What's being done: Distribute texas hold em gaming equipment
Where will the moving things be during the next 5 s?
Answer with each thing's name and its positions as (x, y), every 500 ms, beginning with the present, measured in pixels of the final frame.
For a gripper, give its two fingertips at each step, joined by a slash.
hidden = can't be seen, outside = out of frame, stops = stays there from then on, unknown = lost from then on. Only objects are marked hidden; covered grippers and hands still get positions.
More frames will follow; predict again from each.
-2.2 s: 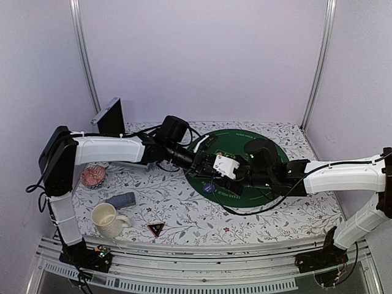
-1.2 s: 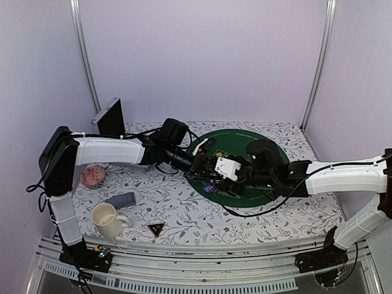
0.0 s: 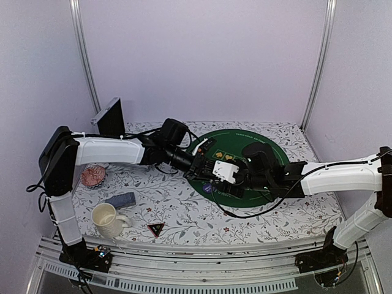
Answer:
black and white poker chip stack: (214, 175) (214, 175) (214, 175) (215, 176) (222, 181) (232, 188) (235, 192) (234, 193) stops
robot's left gripper: (217, 178)/(220, 177) (217, 178)/(220, 177) (217, 178)/(220, 177) (216, 179)/(221, 176) (212, 177)/(220, 172) (203, 171)/(213, 166) (193, 168)/(203, 163) (189, 165)/(199, 161) (188, 164)/(197, 159) stops
robot's right gripper: (213, 185)/(217, 170) (213, 184)/(216, 172) (212, 184)/(216, 173) (212, 183)/(216, 173) (216, 186)/(220, 175) (228, 195)/(232, 185) (232, 199)/(236, 190) (233, 201)/(239, 194) (230, 198)/(236, 192) (228, 199)/(237, 190) (223, 202)/(239, 187)

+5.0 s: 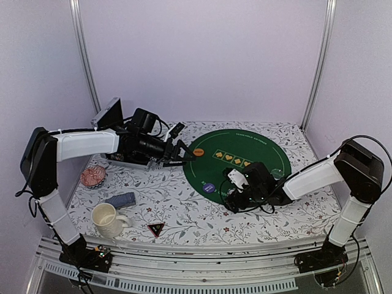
robot's left gripper: (185, 163)/(195, 158) (178, 154)/(188, 150) (140, 136)/(156, 135) (135, 138)/(149, 138) (138, 136)/(151, 136) (136, 135)/(149, 136) (135, 135)/(147, 136) (138, 134)/(150, 136) (137, 134)/(149, 136) (134, 135)/(146, 138) (139, 135)/(150, 138)
robot's right gripper: (223, 202)/(239, 187) (220, 183)/(235, 165) (229, 158)/(247, 140) (229, 160)/(248, 142) (229, 162)/(247, 144) (229, 162)/(247, 144) (228, 163)/(246, 145) stops

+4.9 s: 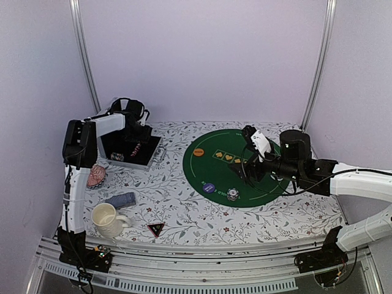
red, black and green poker chips: (142, 140) (142, 140) (142, 140) (142, 140) (142, 140) (142, 140) (142, 140) (142, 139) (143, 134) (153, 125) (181, 137)
robot's left gripper: (138, 135)/(150, 137) (137, 134)/(150, 137) (134, 134)/(148, 137) (134, 134)/(148, 137) (134, 134)/(147, 138) (136, 134)/(147, 138) (138, 135)/(148, 139) (136, 139)/(146, 142) (137, 138)/(146, 140) (146, 124)/(154, 120) (181, 140)/(185, 133)
robot's right gripper: (228, 166)/(246, 147) (228, 166)/(245, 148) (228, 166)/(245, 148) (228, 167)/(245, 148) (228, 168)/(245, 150) (228, 171)/(244, 151) (227, 171)/(243, 152) (227, 172)/(243, 152) (227, 171)/(244, 152) (225, 141)/(243, 122) (197, 144)/(207, 119)

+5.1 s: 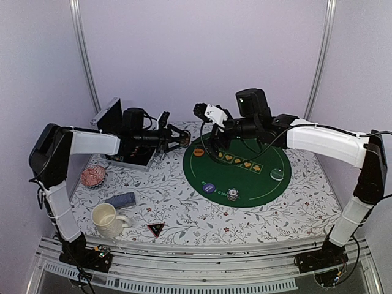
red, black and green poker chips: (185, 138) (189, 163) (191, 163) (192, 163) (193, 163) stops
robot's left gripper: (183, 143)/(187, 135) (189, 167)/(193, 159) (193, 167)/(197, 160) (194, 167)/(198, 160) (194, 167)/(198, 160) (194, 167)/(198, 160) (194, 167)/(198, 160) (193, 167)/(197, 159) (193, 167)/(198, 157) (191, 167)/(197, 155) (185, 164)/(192, 152)
robot's right gripper: (194, 145)/(203, 120) (193, 160)/(197, 139) (192, 168)/(194, 150) (193, 169)/(194, 158) (194, 170)/(196, 161) stops

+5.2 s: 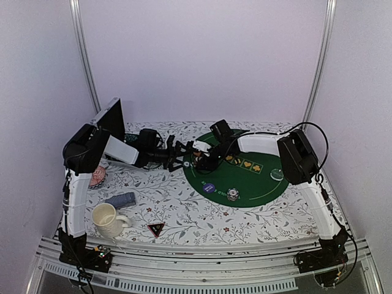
red, black and green poker chips: (195, 161) (195, 160) (198, 161) (201, 162) (203, 163) (204, 164) (205, 164) (203, 164) hidden (194, 168) (194, 168)
robot's left gripper: (184, 163)/(191, 152) (182, 161)/(192, 150) (174, 159)/(186, 150) (173, 159)/(186, 151) (173, 159)/(186, 151) (174, 159)/(187, 152) (205, 134)/(220, 143) (214, 154)/(227, 168) (205, 159)/(214, 167) (184, 154)/(194, 161) (206, 157)/(212, 164)
robot's right gripper: (197, 168)/(199, 161) (197, 166)/(199, 159) (197, 166)/(199, 159) (196, 167)/(199, 159) (195, 168)/(198, 158) (191, 159)/(196, 146) (224, 143)/(237, 139) (250, 152)/(266, 151) (257, 153)/(273, 152) stops

